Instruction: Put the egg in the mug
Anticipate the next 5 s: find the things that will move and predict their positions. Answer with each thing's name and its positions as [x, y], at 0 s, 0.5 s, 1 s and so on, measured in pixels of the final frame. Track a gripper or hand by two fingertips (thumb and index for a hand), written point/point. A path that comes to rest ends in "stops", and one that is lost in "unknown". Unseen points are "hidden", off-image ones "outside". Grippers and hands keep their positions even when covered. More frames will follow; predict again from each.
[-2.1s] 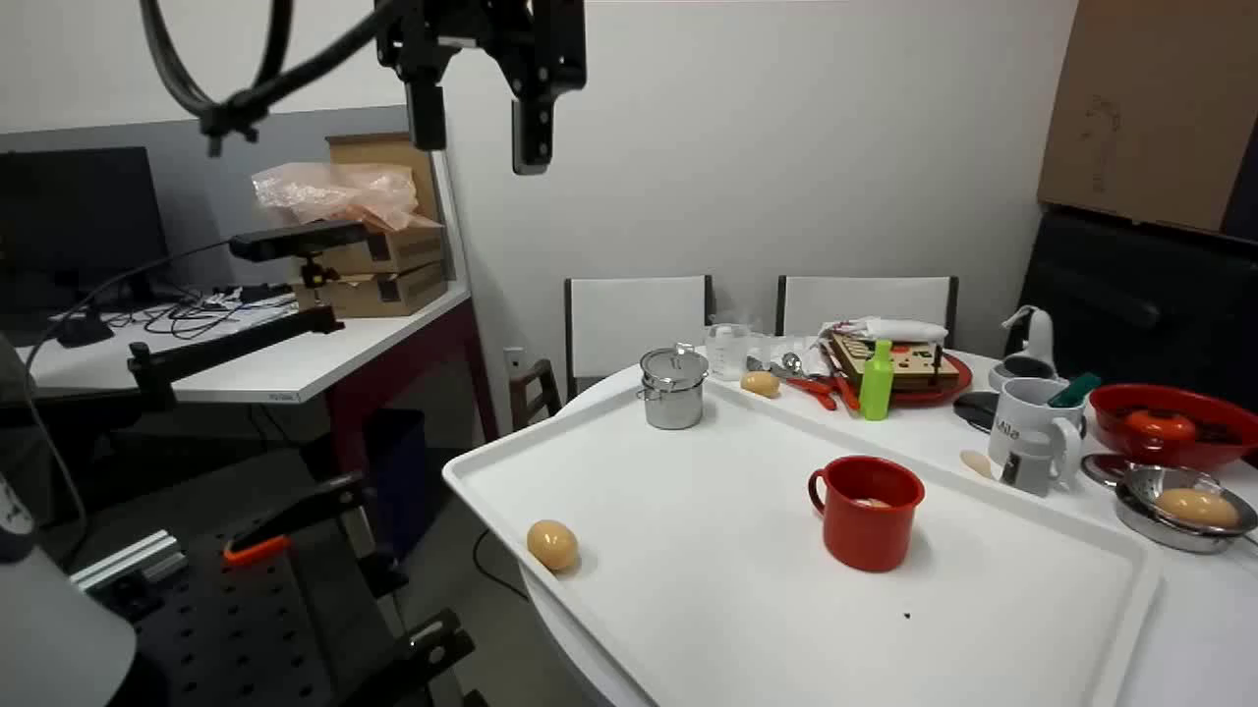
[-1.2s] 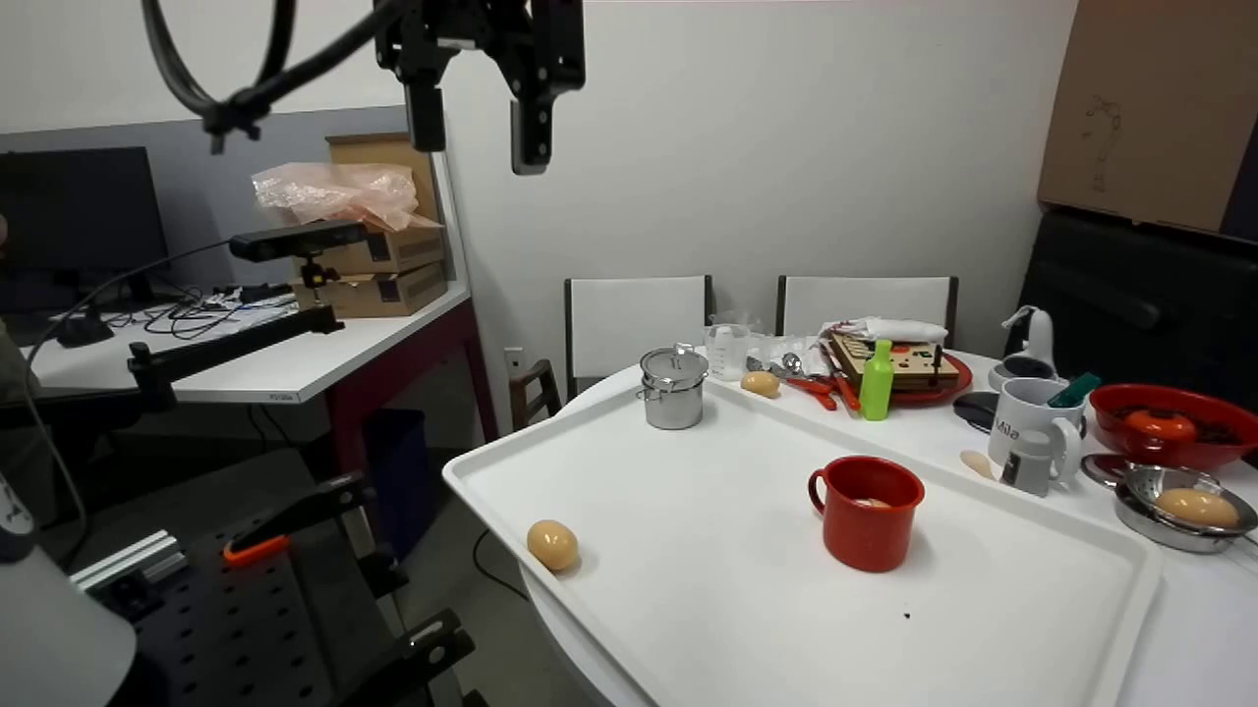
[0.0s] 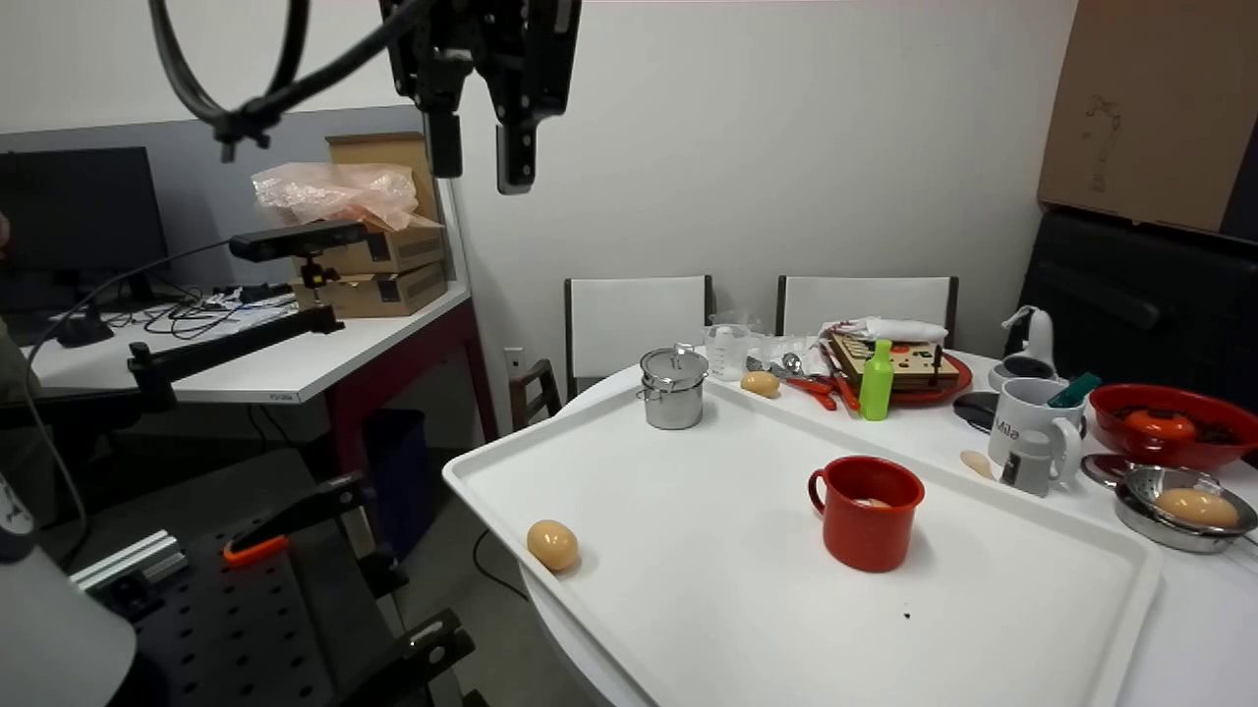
gripper: [514, 193]/[452, 180] [508, 196]/[457, 184] [501, 197]/[464, 188] [489, 196]/[476, 193] [487, 196]/[478, 194] [487, 196]/[477, 193] [486, 195]/[478, 194] [486, 195]/[478, 194] [509, 188]/[501, 186] [554, 169]/[545, 169] [563, 166]/[554, 166]

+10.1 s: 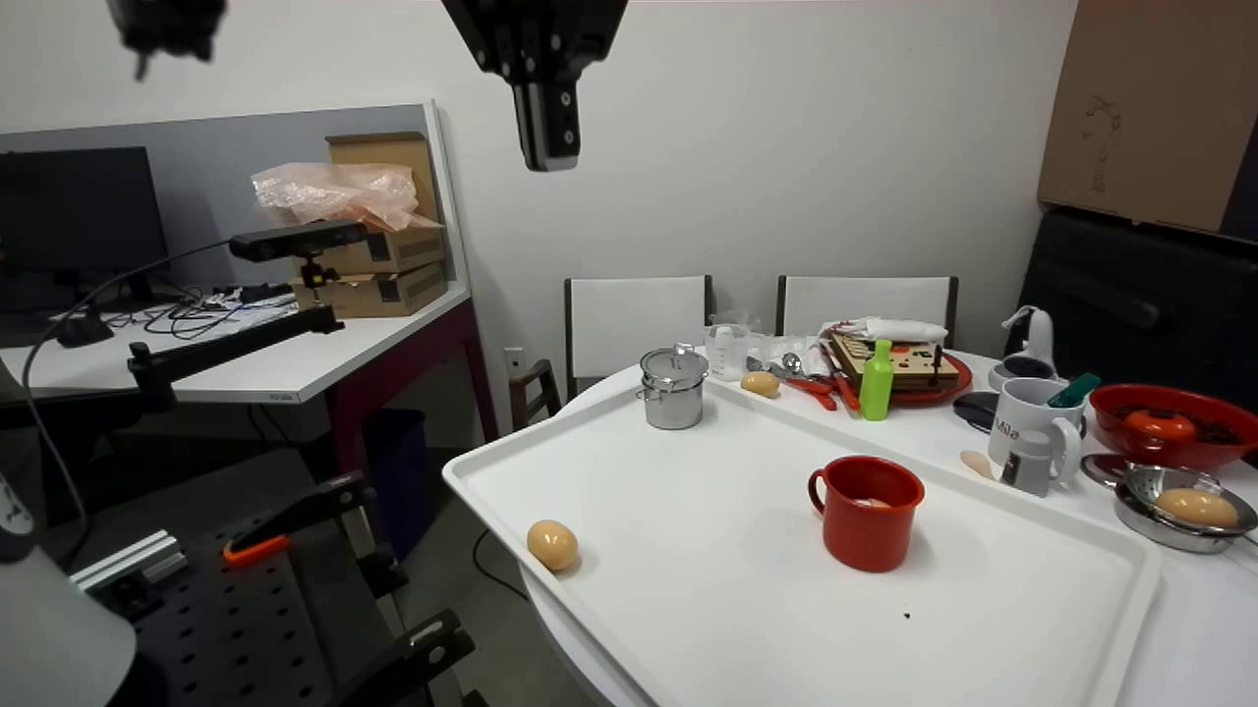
gripper: [558, 168]/[549, 169] [558, 168]/[549, 169] [558, 168]/[549, 169] [557, 168]/[551, 168] [556, 168]/[551, 168] [550, 169]/[544, 169] [548, 170]/[539, 171] [548, 170]/[538, 170] [547, 171]/[536, 171] [535, 186]/[524, 186] [533, 197]/[522, 197]

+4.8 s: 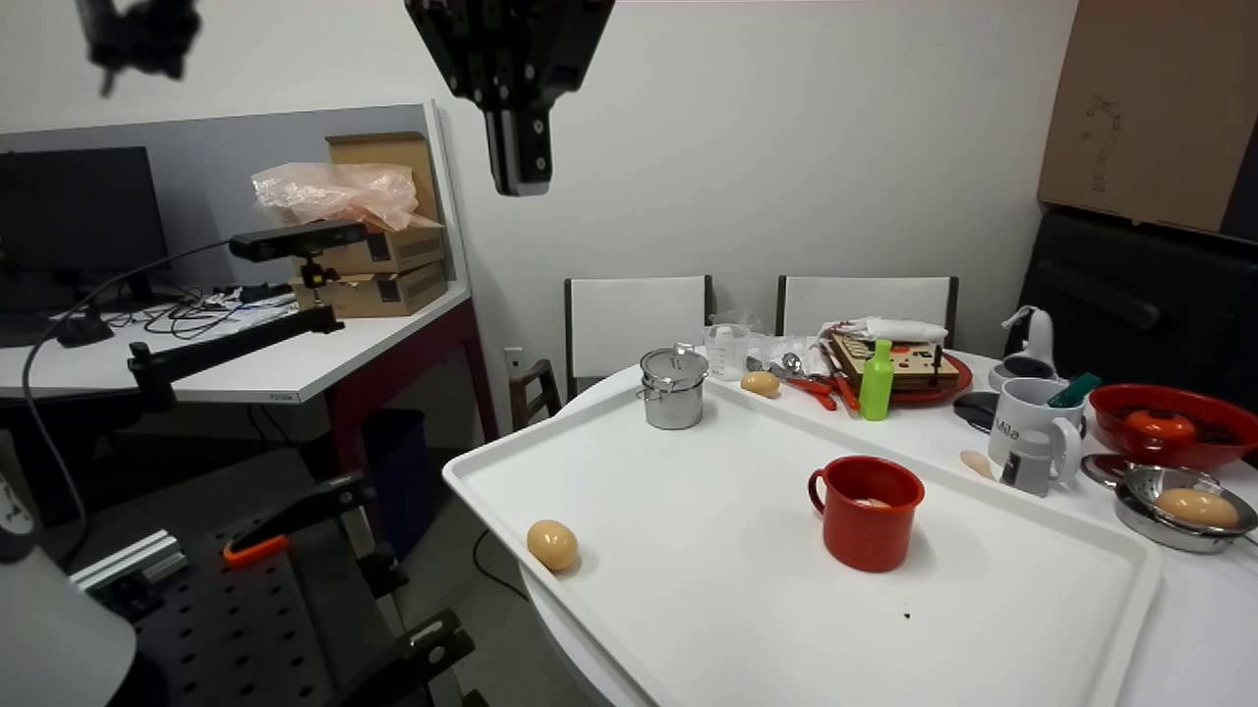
gripper: [530, 193]/[520, 193] [537, 198]/[524, 198] [533, 199]/[517, 198] [529, 201]/[511, 200] [520, 204]/[502, 203] [513, 204]/[498, 203] [510, 196]/[502, 196] [515, 202]/[507, 202] [525, 216]/[475, 216] [546, 190]/[456, 192] [545, 165]/[460, 170]

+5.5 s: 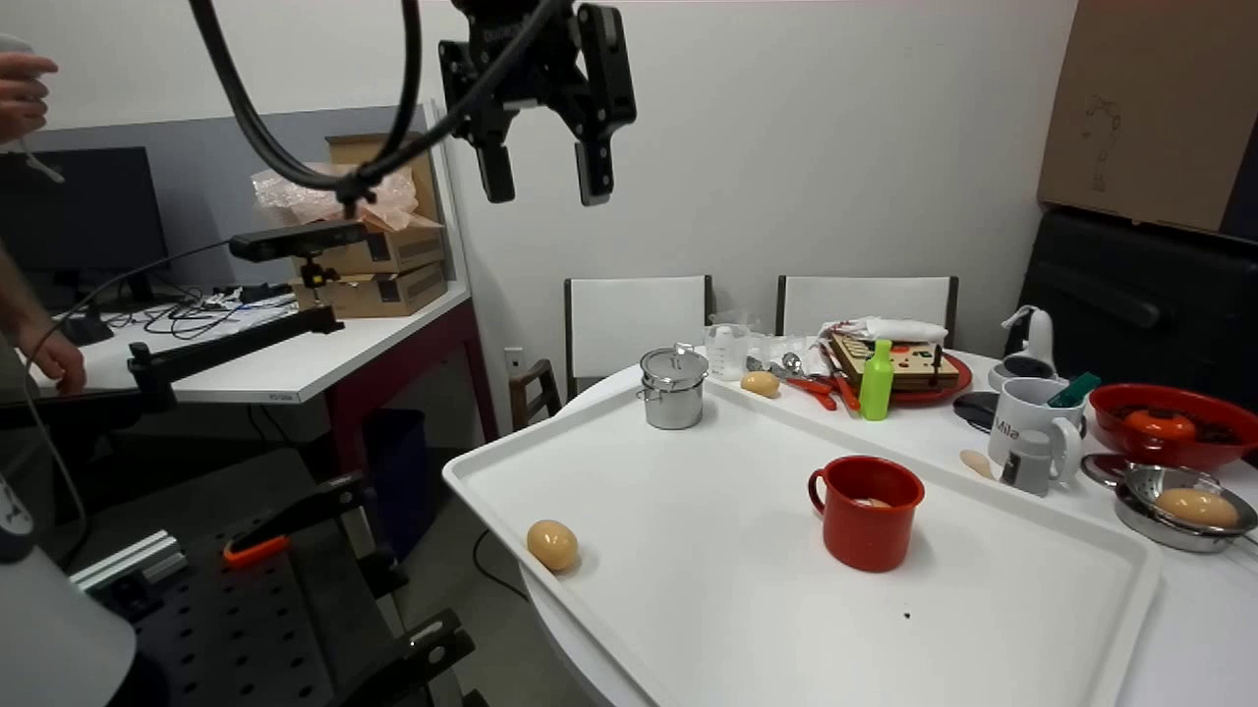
human hand on the left: [6, 43]/[53, 67] outside outside outside [4, 128]/[39, 149] outside outside outside outside outside outside
gripper: [593, 202]/[509, 202] [602, 222]/[518, 220] [608, 245]/[526, 241] [611, 319]/[533, 306] [606, 374]/[536, 351] [613, 385]/[543, 363] [622, 406]/[552, 381] [629, 450]/[563, 421] [631, 464]/[567, 433] [628, 504]/[570, 470] [610, 523]/[556, 488]

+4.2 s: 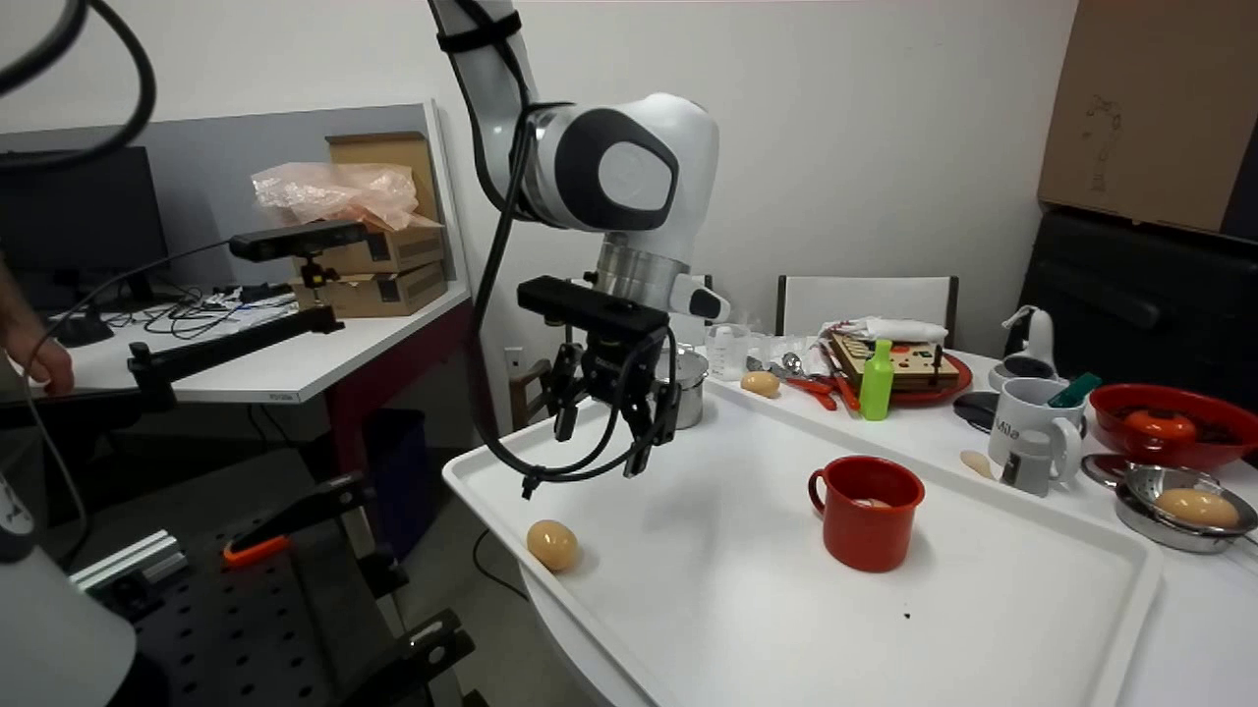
gripper: [631, 476]/[569, 443] [622, 521]/[566, 485] [611, 523]/[556, 488] [600, 534]/[549, 498] [588, 571]/[542, 534] [595, 577]/[548, 544] [583, 571]/[561, 556] [597, 571]/[554, 544] [601, 571]/[553, 540] [599, 581]/[556, 547] [588, 575]/[563, 555]

